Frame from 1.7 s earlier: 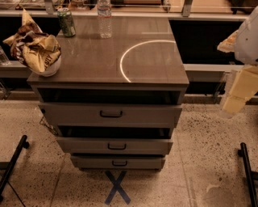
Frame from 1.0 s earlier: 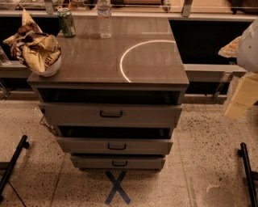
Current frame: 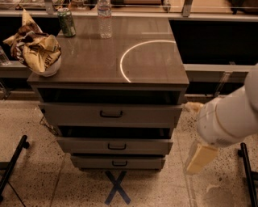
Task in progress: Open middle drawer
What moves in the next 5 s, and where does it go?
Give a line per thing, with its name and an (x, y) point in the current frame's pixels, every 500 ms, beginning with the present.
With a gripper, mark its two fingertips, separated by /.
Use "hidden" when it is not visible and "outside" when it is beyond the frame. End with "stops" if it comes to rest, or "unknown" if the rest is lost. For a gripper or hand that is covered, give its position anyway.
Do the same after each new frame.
robot gripper: (185, 105)/(188, 173) (186, 110)/(186, 178) (182, 119)/(181, 181) (177, 130)/(175, 184) (176, 141)/(172, 190) (171, 144)/(169, 191) (167, 146)/(165, 192) (162, 149)/(161, 194) (157, 151)/(156, 196) (151, 150)/(149, 194) (146, 146)/(143, 188)

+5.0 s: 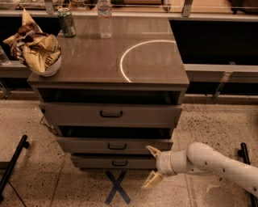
robot gripper: (146, 146)/(143, 188) (144, 142)/(139, 183) (142, 139)/(138, 180) (141, 136)/(137, 177) (139, 134)/(137, 174) (138, 131)/(138, 171) (139, 131)/(139, 169) (140, 131)/(139, 169) stops

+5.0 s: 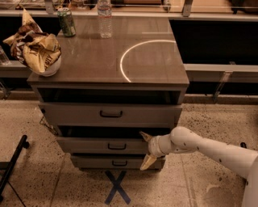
robot gripper: (140, 132)/(141, 169) (140, 133)/(142, 170) (141, 133)/(144, 171) (143, 134)/(145, 173) (144, 135)/(146, 174) (145, 136)/(148, 176) (147, 138)/(151, 177) (148, 139)/(152, 179) (148, 139)/(152, 179) (148, 139)/(152, 179) (147, 140)/(150, 176)

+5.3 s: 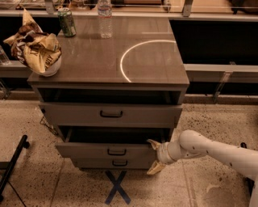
robot gripper: (147, 140)/(148, 174) (147, 145)/(147, 169) (146, 148)/(150, 175) (145, 141)/(148, 175) (140, 136)/(145, 175) (139, 140)/(142, 169) (138, 148)/(139, 158) (139, 148)/(140, 155) (140, 148)/(140, 153) (140, 147)/(141, 150) (140, 145)/(140, 148)

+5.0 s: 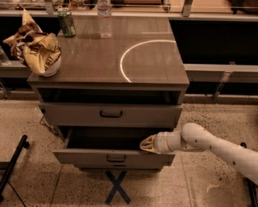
gray drawer with black handle: (114, 148) (114, 148) (114, 148) (114, 148) (114, 148) (114, 149) (114, 150) (114, 151) (114, 153) (114, 155) (114, 156)
robot gripper: (140, 145)/(140, 148) (139, 144)/(140, 147) (139, 145)/(139, 148) (140, 146)/(140, 149) (141, 147)/(141, 150) (142, 148)/(142, 151) (143, 149)/(144, 152) (145, 151)/(145, 154) (147, 154)/(147, 157) (150, 158)/(151, 161) (152, 161)/(153, 165)

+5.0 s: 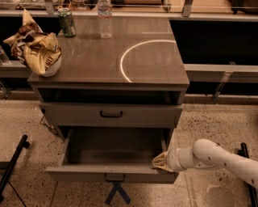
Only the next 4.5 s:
robot gripper: (152, 161)/(153, 165) (154, 164)/(155, 167) (156, 166)/(156, 169) (154, 165)/(154, 168) (150, 161)/(151, 165) (146, 161)/(147, 164) (144, 163)/(146, 166) (146, 165)/(146, 168) (147, 168)/(148, 171) (148, 171)/(149, 174)

